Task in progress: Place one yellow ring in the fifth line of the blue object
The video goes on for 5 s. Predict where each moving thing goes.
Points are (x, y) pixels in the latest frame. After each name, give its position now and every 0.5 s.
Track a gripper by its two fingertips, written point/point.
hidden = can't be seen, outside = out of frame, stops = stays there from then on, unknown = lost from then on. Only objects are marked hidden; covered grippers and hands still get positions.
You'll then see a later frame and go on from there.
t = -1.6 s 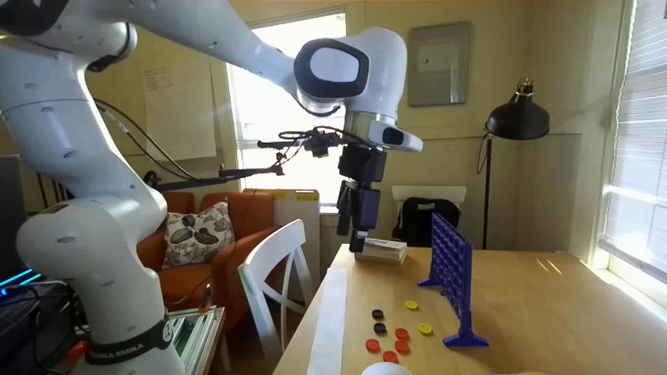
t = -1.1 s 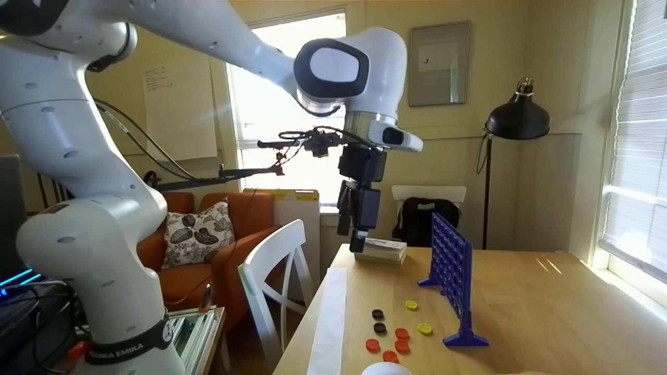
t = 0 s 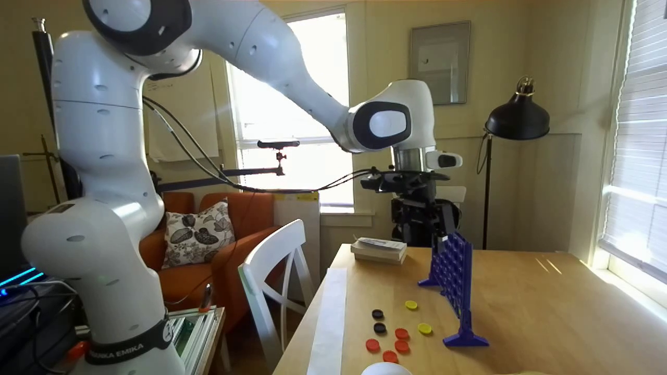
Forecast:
gripper: (440, 252)/(409, 243) (440, 254)/(410, 244) (441, 259)/(417, 247) (434, 275)/(415, 260) (435, 276)/(415, 261) (422, 280)/(405, 263) (418, 297)/(402, 279) (426, 301)/(408, 283) stops

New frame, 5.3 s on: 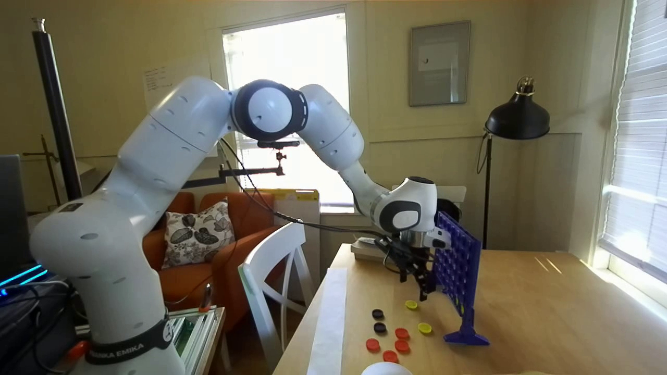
gripper: (423, 300)/(404, 283) (420, 296)/(401, 281) (416, 291)/(397, 277) (413, 289)/(395, 275) (413, 290)/(395, 275) (409, 288)/(392, 274) (403, 289)/(388, 277) (417, 296)/(402, 285) (419, 295)/(404, 284) (418, 292)/(408, 285) (415, 292)/(410, 288)

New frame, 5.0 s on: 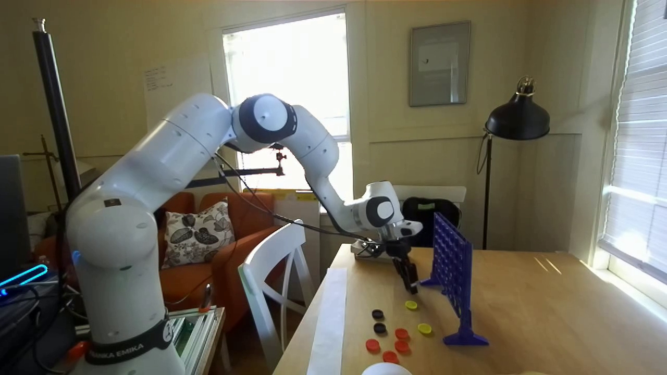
gripper: (415, 292)/(410, 288) (413, 296)/(405, 288) (415, 300)/(407, 292) (419, 304)/(410, 294) stops

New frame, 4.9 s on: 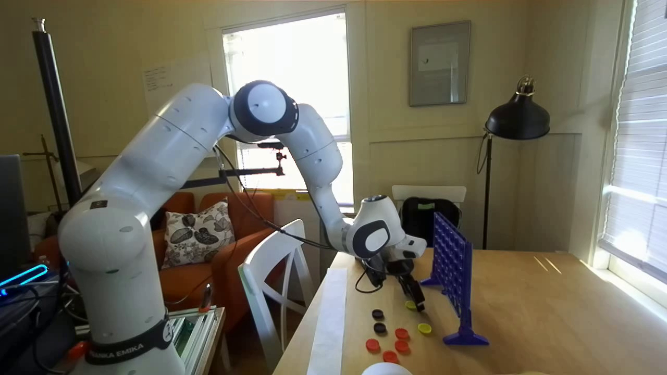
yellow ring: (411, 305) (411, 305) (411, 305) (411, 305) (411, 305) (411, 305) (412, 304) (412, 304) (408, 299) (404, 293) (408, 280)
gripper: (421, 308)/(408, 292) (420, 309)/(406, 293) (420, 310)/(406, 294) (421, 311)/(407, 296) (418, 308)/(411, 299) (417, 311)/(407, 298) (415, 307)/(410, 301) (415, 307)/(409, 301) (414, 306)/(408, 300) (407, 295)/(402, 290) (411, 279)/(406, 275)

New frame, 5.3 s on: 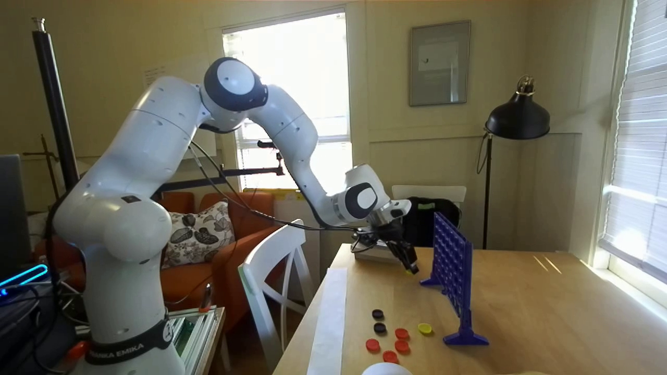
yellow ring: (412, 271) (413, 261) (415, 250) (416, 240) (417, 237) (417, 237) (417, 237) (418, 235) (421, 226) (425, 218) (429, 214)
gripper: (415, 271)/(410, 269) (416, 262)/(411, 260) (421, 246)/(415, 246) (421, 236)/(416, 237) (421, 229)/(415, 231) (418, 229)/(414, 230) (420, 235)/(416, 236) (420, 234)/(416, 235) (424, 224)/(420, 225) (428, 213)/(424, 213) (432, 209)/(427, 209)

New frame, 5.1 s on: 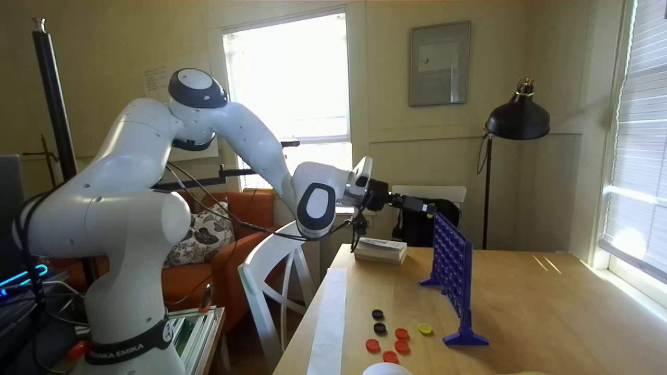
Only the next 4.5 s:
yellow ring: (430, 213) (435, 217) (439, 221) (442, 220) (446, 220) (449, 220) (453, 223) (455, 224) stops
gripper: (433, 210)/(428, 209) (439, 216)/(433, 214) (442, 217)/(436, 215) (447, 219)/(440, 217) (450, 217)/(444, 214) (454, 216)/(447, 214) (457, 218)/(451, 216) (460, 220)/(453, 218) stops

